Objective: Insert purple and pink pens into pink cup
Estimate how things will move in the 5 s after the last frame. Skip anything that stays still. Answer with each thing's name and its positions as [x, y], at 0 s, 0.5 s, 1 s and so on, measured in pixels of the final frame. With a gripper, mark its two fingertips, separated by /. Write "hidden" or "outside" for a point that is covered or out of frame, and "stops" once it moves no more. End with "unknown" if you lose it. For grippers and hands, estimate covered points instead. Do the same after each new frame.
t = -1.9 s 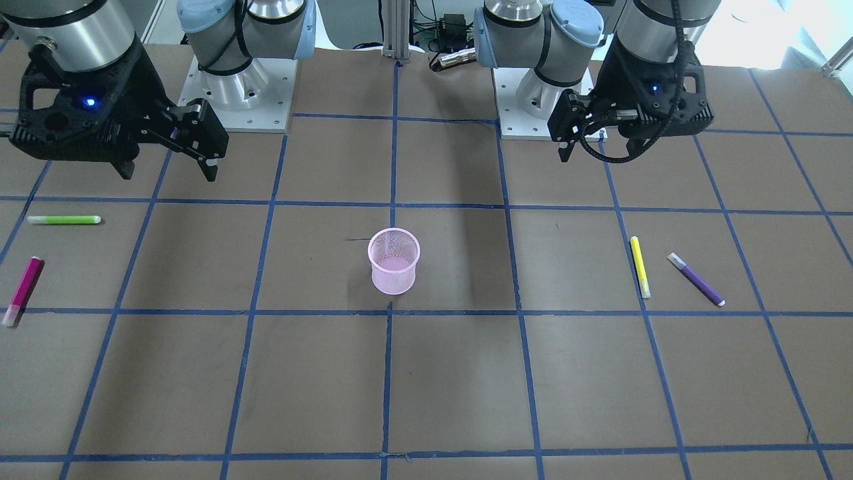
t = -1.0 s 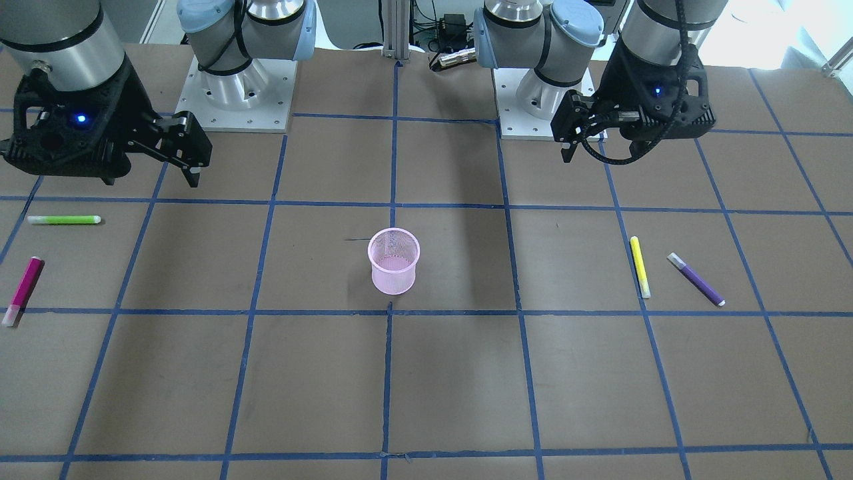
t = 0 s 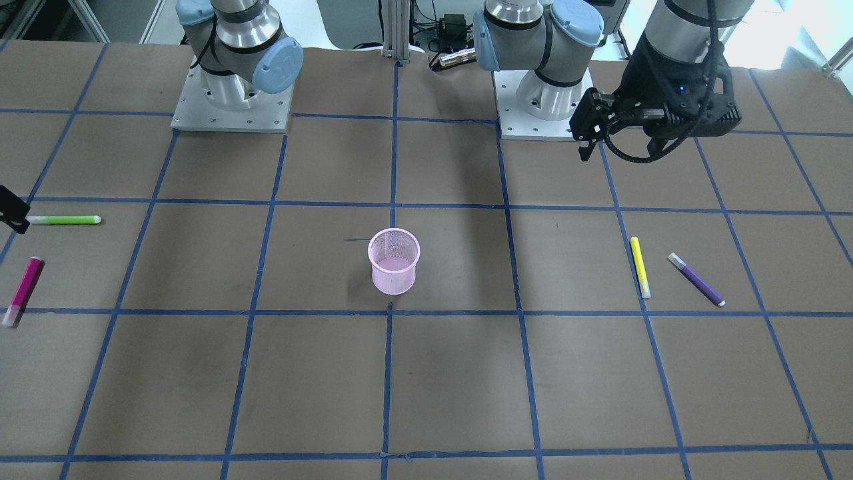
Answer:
pink pen: [23, 292] [23, 292] [23, 292] [23, 292] [21, 289] [19, 285] [16, 281] [88, 279] [167, 276] [348, 242] [385, 235]
robot's left gripper: [645, 155]/[583, 157] [648, 158]/[586, 160] [700, 167]/[641, 175] [764, 191]/[718, 209] [764, 228]/[730, 251] [759, 249]/[730, 273] [750, 270]/[723, 294] [734, 285]/[711, 309] [724, 291]/[707, 308] [720, 295]/[707, 308] [718, 298]/[714, 302]
robot's right gripper: [22, 231]/outside [38, 253]/outside [51, 262]/[11, 260] [50, 264]/[17, 263] [50, 262]/[21, 261] [41, 261]/[30, 261] [38, 250]/[29, 250] [114, 239]/[106, 238] [276, 238]/[269, 235] [398, 200]/[391, 197] [438, 184]/[432, 179]

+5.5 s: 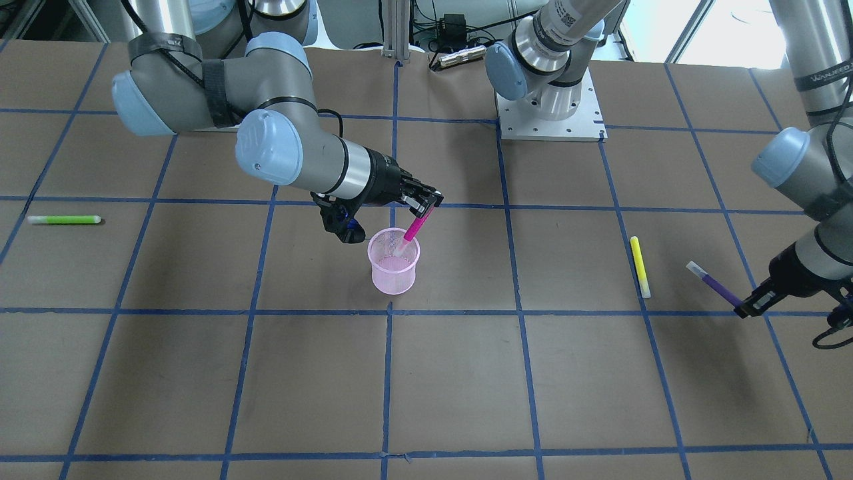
pink pen: [413, 231] [395, 250] [395, 252] [396, 253] stops
purple pen: [717, 288] [709, 306] [613, 300] [508, 292] [442, 283] [427, 274] [412, 264] [406, 264] [396, 264] stops
robot's left gripper: [742, 310]/[737, 315] [741, 332]/[734, 336] [645, 350]/[637, 355] [514, 327]/[504, 331] [440, 294]/[431, 298] [425, 281]/[416, 285] [426, 274]/[416, 278] [419, 273]/[410, 277] [416, 274]/[407, 278] [421, 264]/[387, 277] [434, 258]/[381, 273]
robot's right gripper: [438, 200]/[432, 195] [407, 237]/[389, 217] [330, 273]/[292, 248] [222, 240]/[164, 219] [210, 192]/[145, 179] [214, 185]/[146, 179] stops

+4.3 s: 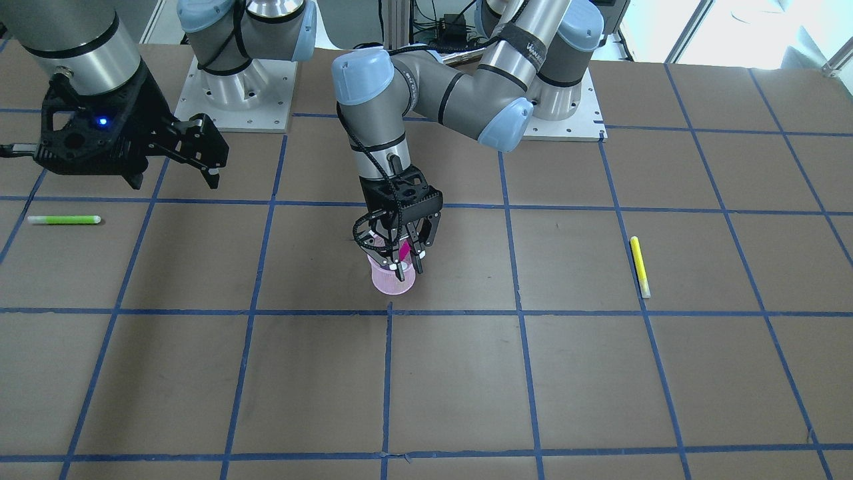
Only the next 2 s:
robot's left gripper: [416, 271]/[400, 277] [424, 255]/[373, 272] [466, 261]/[412, 275] [559, 248]/[503, 259] [624, 210]/[568, 221]

